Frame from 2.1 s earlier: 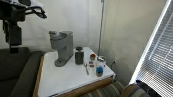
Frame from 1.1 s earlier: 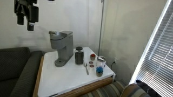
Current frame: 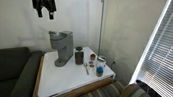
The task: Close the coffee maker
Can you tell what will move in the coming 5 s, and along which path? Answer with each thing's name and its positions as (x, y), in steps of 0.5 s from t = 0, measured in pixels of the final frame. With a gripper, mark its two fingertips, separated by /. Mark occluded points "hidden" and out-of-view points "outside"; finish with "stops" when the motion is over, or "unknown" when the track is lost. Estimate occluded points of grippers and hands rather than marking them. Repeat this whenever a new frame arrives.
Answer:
gripper: (52, 19)/(42, 17) (54, 20)/(44, 18) (52, 23)/(44, 21) (51, 26)/(49, 25) (51, 28)/(51, 28) (52, 31)/(52, 31) (52, 31)/(52, 31) (52, 31)/(52, 31) (49, 32)/(49, 32) stops

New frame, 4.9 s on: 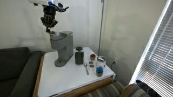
gripper: (49, 32)/(48, 32) (49, 31)/(49, 31) (54, 31)/(54, 31) (55, 34)/(55, 34) (56, 32)/(56, 32) (51, 31)/(51, 31) (51, 30)/(51, 30) (51, 32)/(51, 32) (49, 37)/(49, 37) (48, 36)/(48, 36) (48, 36)/(48, 36)

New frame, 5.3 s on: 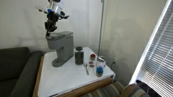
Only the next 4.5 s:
gripper: (48, 36)/(48, 36) (47, 33)/(47, 33) (44, 34)/(44, 34) (46, 37)/(45, 37) (46, 37)/(46, 37) (46, 37)/(46, 37) (46, 35)/(45, 35) (44, 33)/(44, 33) (45, 33)/(43, 32) (46, 33)/(42, 30)

